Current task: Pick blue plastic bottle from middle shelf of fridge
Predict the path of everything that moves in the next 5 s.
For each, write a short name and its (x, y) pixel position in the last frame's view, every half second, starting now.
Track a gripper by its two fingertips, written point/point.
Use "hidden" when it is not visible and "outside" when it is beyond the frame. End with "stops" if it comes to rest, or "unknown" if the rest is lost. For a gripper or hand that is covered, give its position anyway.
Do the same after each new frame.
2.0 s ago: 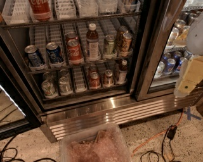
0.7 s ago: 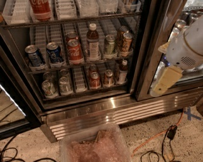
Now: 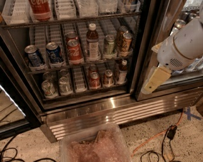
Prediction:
robot gripper with yellow fingers: (144, 92)/(152, 49) (132, 87)/(145, 48) (120, 83)/(138, 49) (112, 81)/(132, 50) (105, 80)/(126, 50) (100, 79)/(121, 50) (95, 77)/(117, 50) (81, 76)/(108, 52) (76, 76)/(104, 53) (76, 75)/(105, 53) (78, 71)/(109, 51)

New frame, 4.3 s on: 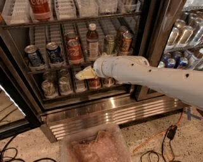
robot gripper with yellow fingers: (76, 76)/(104, 53) (78, 73)/(108, 52) (80, 69)/(111, 50) (79, 67)/(110, 50) (74, 67)/(105, 51) (72, 67)/(102, 51) (75, 65)/(101, 51) (77, 63)/(101, 50) (79, 59)/(104, 47) (82, 56)/(101, 48) (83, 54)/(99, 48)

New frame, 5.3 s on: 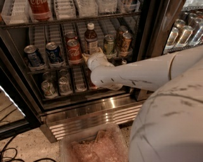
plastic tea bottle with white cap: (91, 42) (92, 43) (92, 43) (92, 43) (91, 42) (91, 42) (90, 43) (90, 42) (88, 41) stops
robot gripper with yellow fingers: (82, 54)/(99, 48) (82, 52)/(101, 46) (82, 51)/(101, 45) (83, 50)/(100, 45) (83, 50)/(99, 44) (83, 50)/(98, 44) (83, 51)/(98, 45) (82, 50)/(98, 43) (81, 48)/(96, 40) (79, 46)/(94, 37) (79, 48)/(95, 37)

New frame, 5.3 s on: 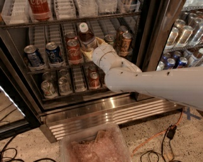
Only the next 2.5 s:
plastic tea bottle with white cap: (88, 40) (88, 43) (88, 47) (87, 51) (88, 53) (89, 53)
robot gripper with yellow fingers: (81, 50)/(96, 38) (83, 56)/(97, 42) (83, 60)/(96, 46) (81, 64)/(95, 49) (82, 66)/(96, 51) (83, 66)/(98, 52)

